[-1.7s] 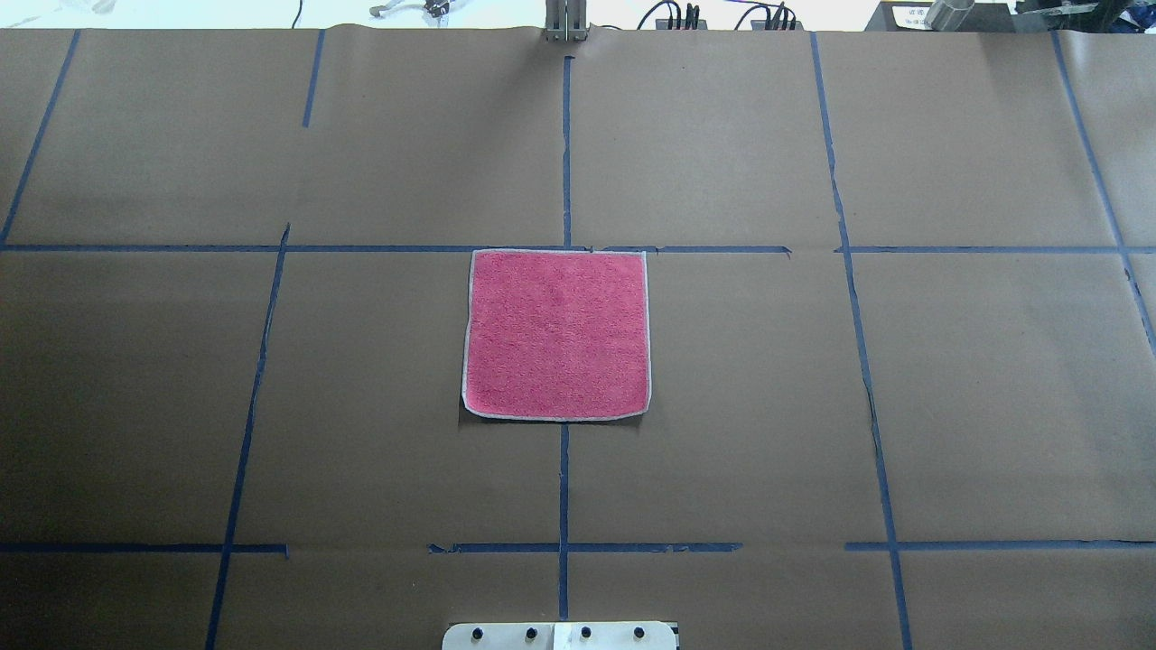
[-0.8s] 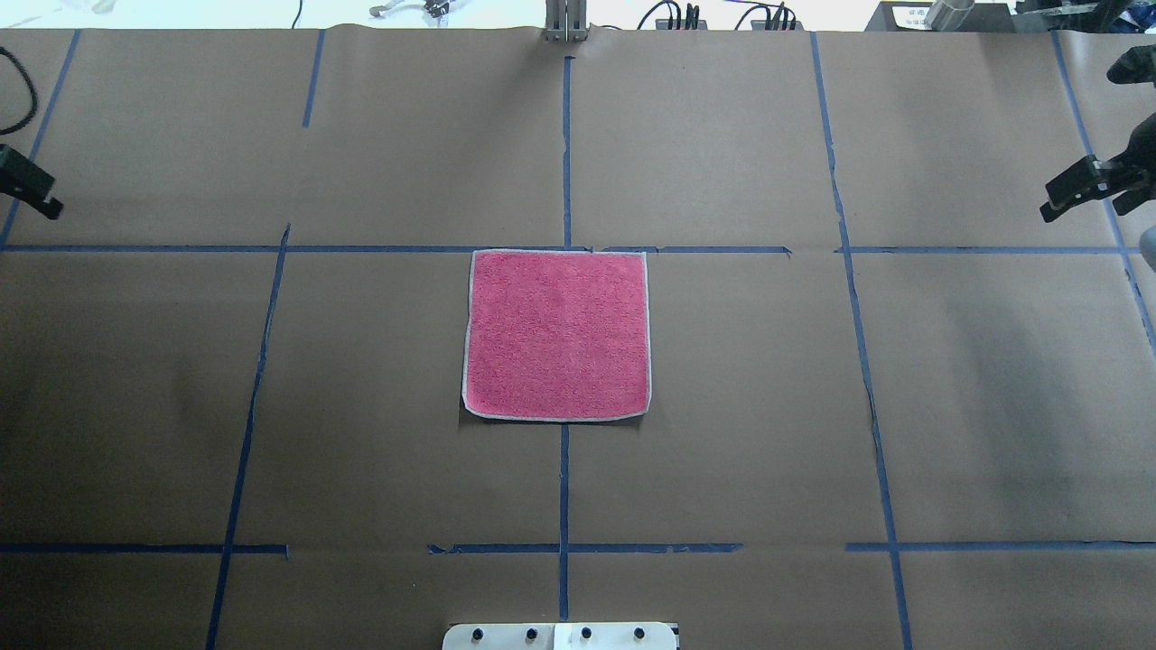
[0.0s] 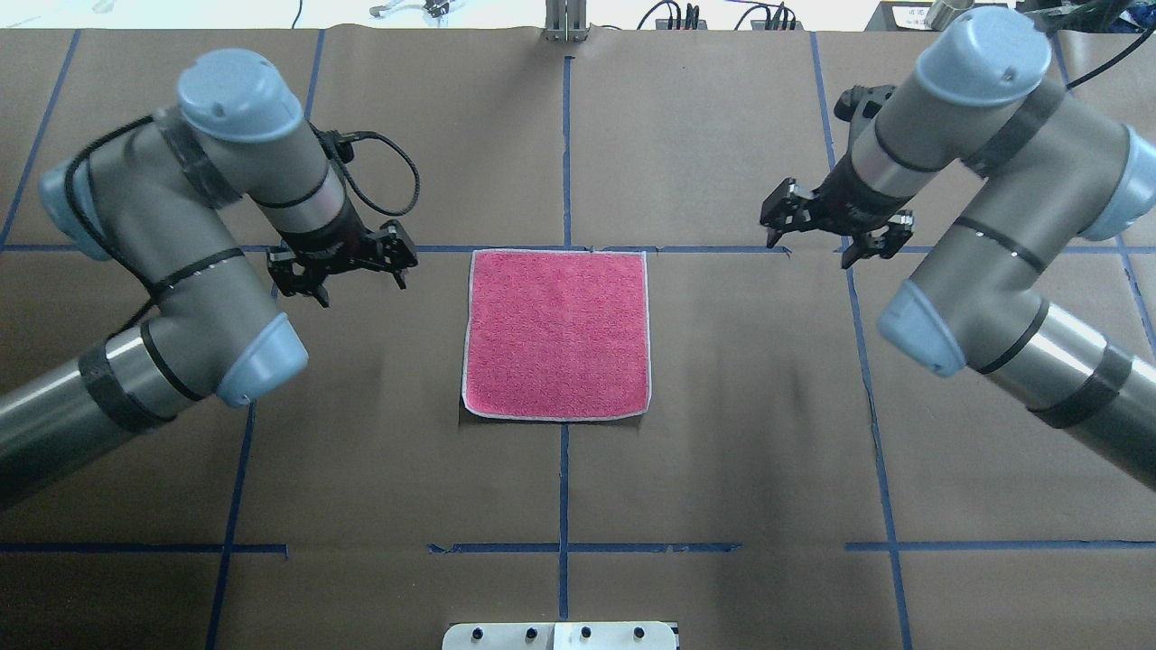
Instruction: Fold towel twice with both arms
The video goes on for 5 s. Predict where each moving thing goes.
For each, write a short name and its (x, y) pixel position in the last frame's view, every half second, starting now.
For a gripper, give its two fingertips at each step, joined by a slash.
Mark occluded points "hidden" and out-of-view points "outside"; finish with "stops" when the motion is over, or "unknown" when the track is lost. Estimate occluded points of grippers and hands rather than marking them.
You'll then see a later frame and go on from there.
robot's left gripper: (328, 302)/(398, 286) (406, 358)/(469, 323) (425, 395)/(489, 361) (423, 405)/(487, 375) (418, 408)/(482, 377) (422, 422)/(486, 391) (423, 430)/(486, 399) (429, 430)/(490, 401) (440, 428)/(488, 405) (454, 424)/(479, 412) (460, 421)/(473, 415)
robot's right gripper: (770, 244)/(839, 262) (669, 318)/(735, 347) (629, 377)/(697, 401) (619, 383)/(686, 407) (628, 378)/(690, 409) stops

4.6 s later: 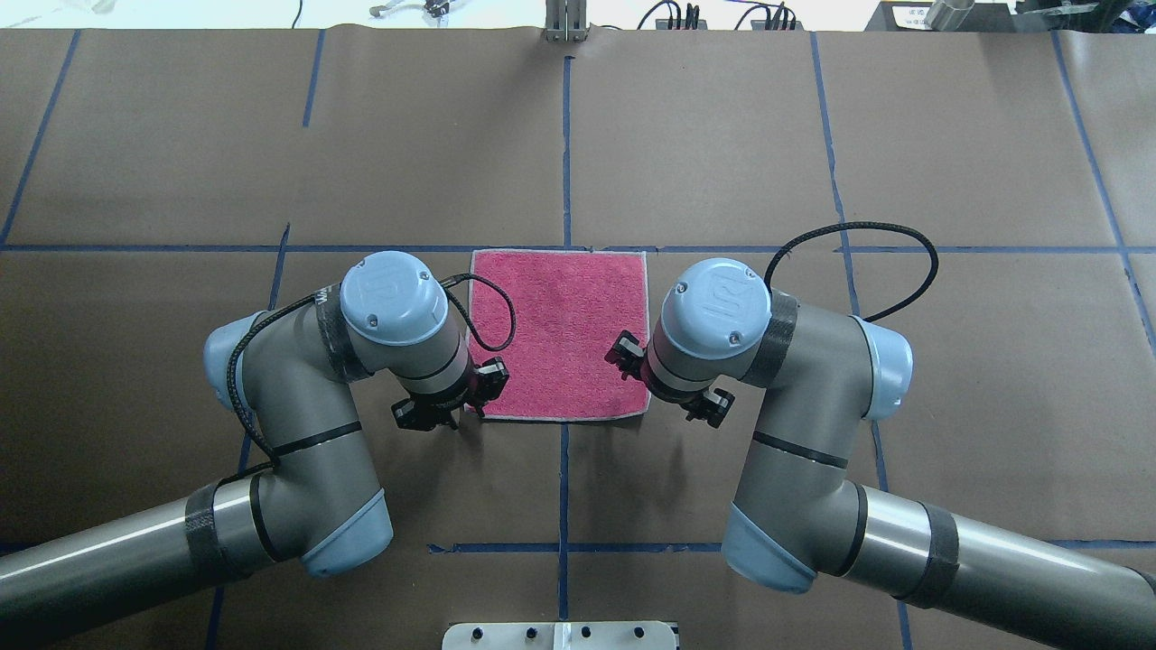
robot's right gripper: (629, 376)/(688, 412) (628, 376)/(688, 412) (627, 376)/(686, 413) (625, 375)/(684, 413) (625, 383)/(684, 420) (619, 391)/(675, 429) (612, 392)/(665, 427) (624, 398)/(661, 424) (627, 402)/(653, 421) (638, 407)/(643, 411) (641, 408)/(642, 408)

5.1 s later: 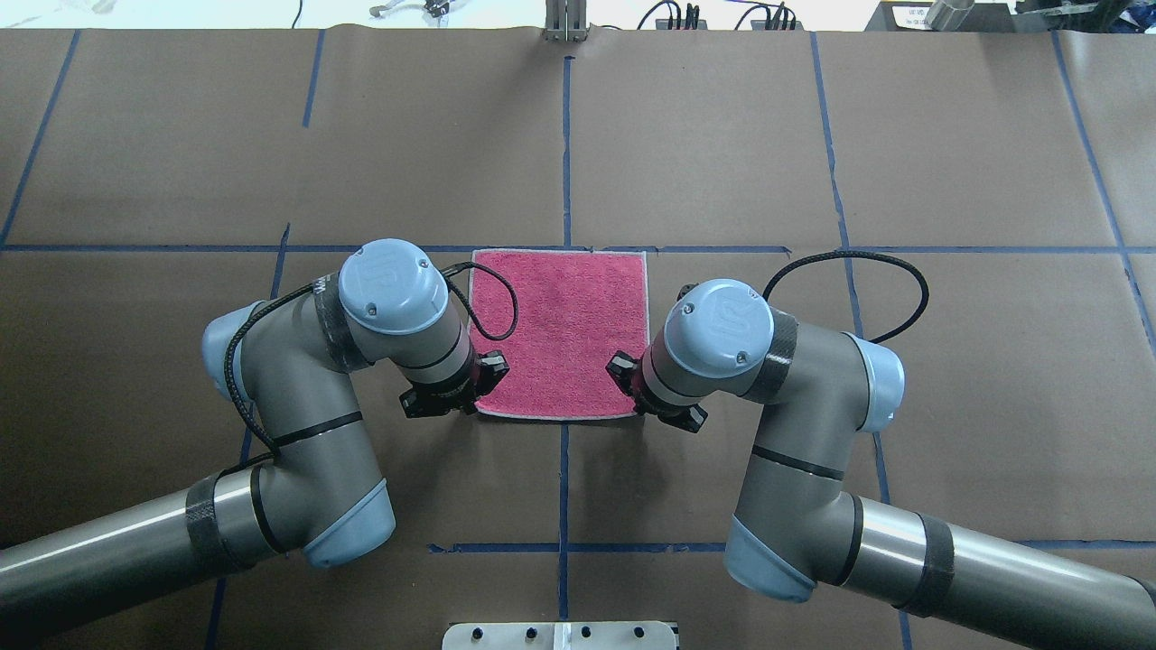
pink and grey towel: (558, 334) (560, 325) (560, 315) (560, 312) (559, 310) (558, 308) (558, 306) stops
robot's left gripper: (470, 408)/(470, 407) (469, 383)/(470, 382) (468, 356)/(469, 356) (469, 346)/(469, 345) (464, 339)/(465, 338) (472, 335)/(472, 335) (474, 335)/(474, 334) (473, 324)/(473, 323) (473, 309)/(474, 309) (474, 301)/(475, 301) (475, 291)/(475, 290)
robot's right gripper: (641, 407)/(641, 407) (642, 395)/(643, 395) (648, 372)/(649, 372) (643, 351)/(644, 352) (643, 341)/(644, 341) (634, 338)/(635, 338) (631, 342)/(632, 343) (639, 329)/(640, 329) (644, 315)/(645, 315) (641, 311)/(642, 311) (642, 301)/(642, 302)

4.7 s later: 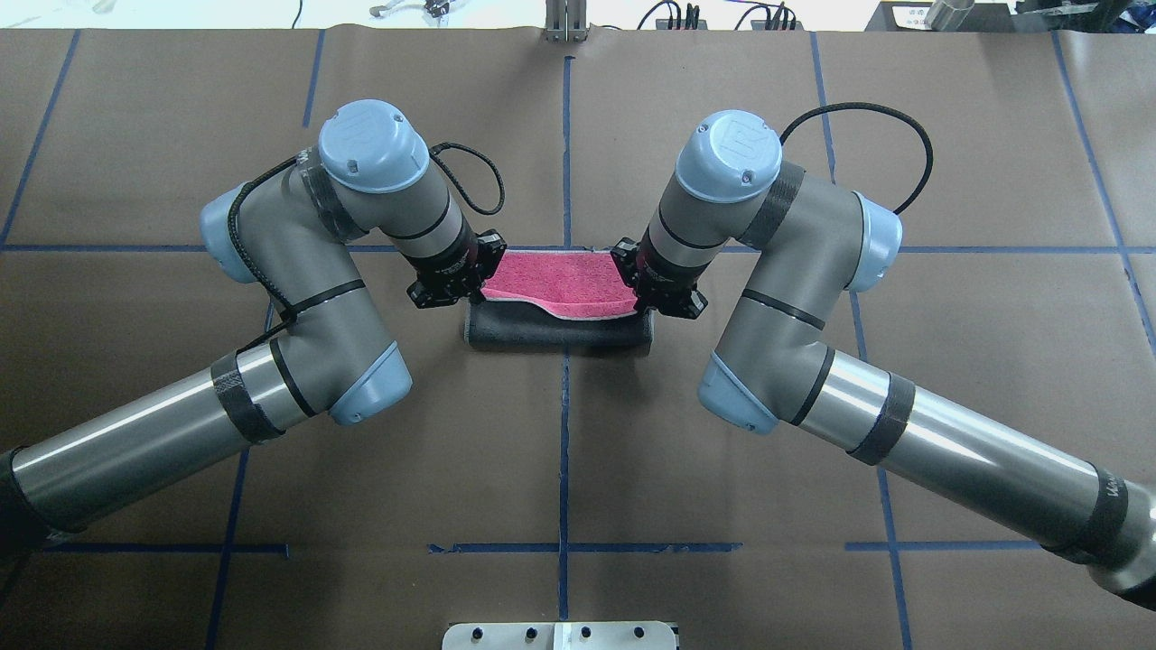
robot's left gripper: (476, 299)/(477, 298) (474, 281)/(474, 281) (472, 273)/(472, 273) (471, 271)/(476, 267) (445, 268)/(485, 235) (423, 245)/(477, 207) (402, 263)/(461, 236) (434, 314)/(493, 293) (446, 325)/(495, 308) (449, 323)/(492, 308) (457, 322)/(492, 310)
robot's right gripper: (641, 307)/(641, 308) (643, 293)/(643, 293) (642, 286)/(642, 287) (640, 284)/(641, 285) (639, 243)/(679, 270) (664, 196)/(722, 232) (696, 195)/(756, 226) (704, 200)/(765, 231) (721, 210)/(782, 238) (752, 213)/(813, 238) (760, 210)/(822, 235)

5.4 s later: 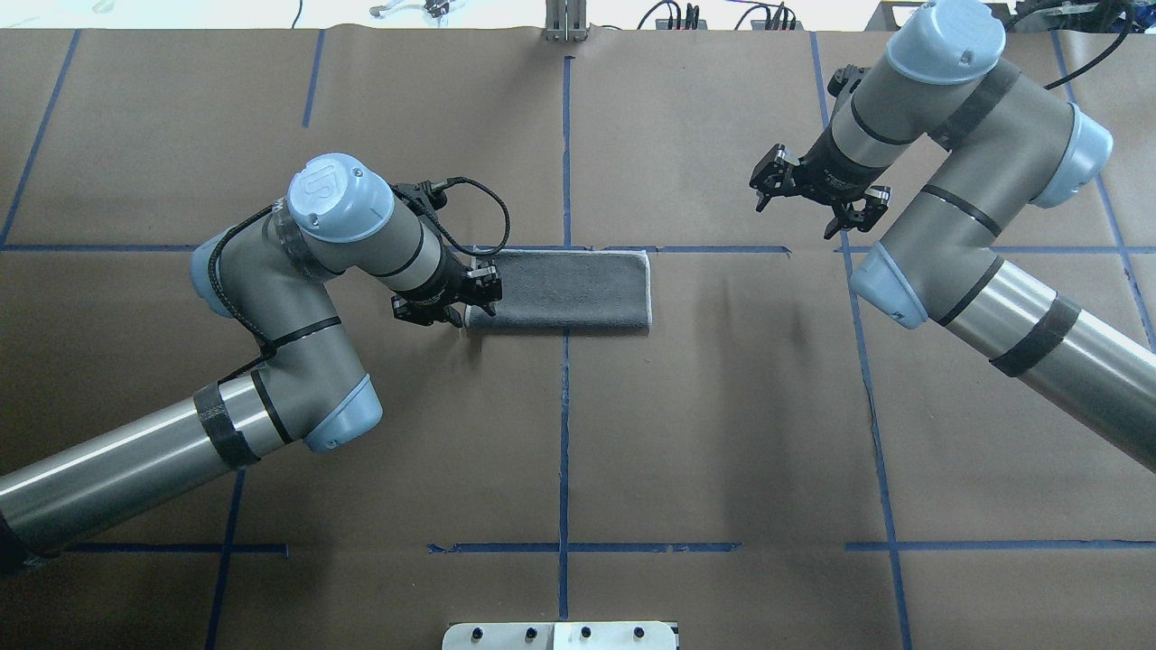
pink and grey towel: (558, 291) (559, 291) (560, 291) (562, 290) (566, 289) (576, 289) (589, 289) (600, 289) stops
robot's left gripper: (461, 323)/(491, 312) (464, 328)/(492, 318) (468, 329)/(492, 321) (482, 324)/(484, 324) (486, 313)/(487, 312) (508, 290)/(509, 289) (548, 265)/(550, 265) (586, 278)/(587, 278) (610, 301)/(612, 301) (621, 304)/(622, 304) (618, 300)/(630, 305)
robot's right gripper: (761, 209)/(823, 234) (762, 207)/(824, 232) (763, 204)/(825, 230) (763, 204)/(825, 229) (766, 202)/(828, 228) (776, 196)/(838, 222) (827, 186)/(890, 209) (898, 182)/(962, 200) (921, 182)/(986, 200) stops

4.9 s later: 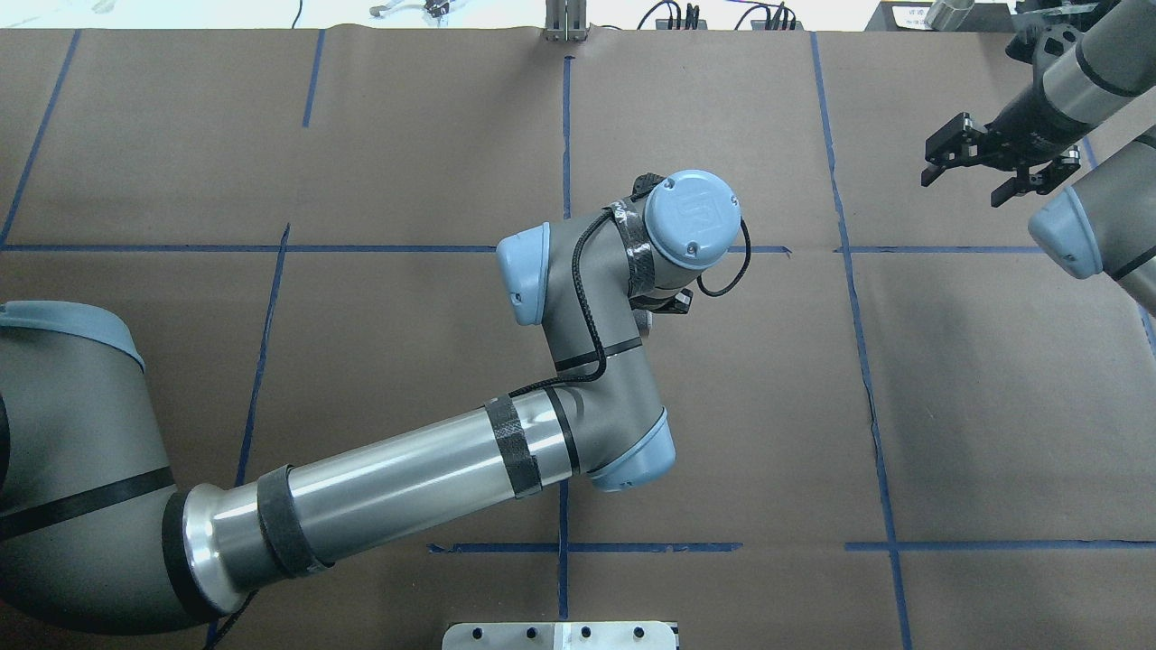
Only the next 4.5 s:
robot's left gripper: (620, 302)/(627, 304) (614, 289)/(659, 304) (588, 266)/(654, 284) (427, 217)/(495, 230) (206, 199)/(278, 212) outside/(66, 238) outside outside outside outside
robot's right gripper: (924, 183)/(988, 202) (924, 181)/(988, 200) (922, 172)/(987, 191) (943, 149)/(1008, 163) (1029, 138)/(1096, 142) (1150, 159)/outside outside outside outside outside

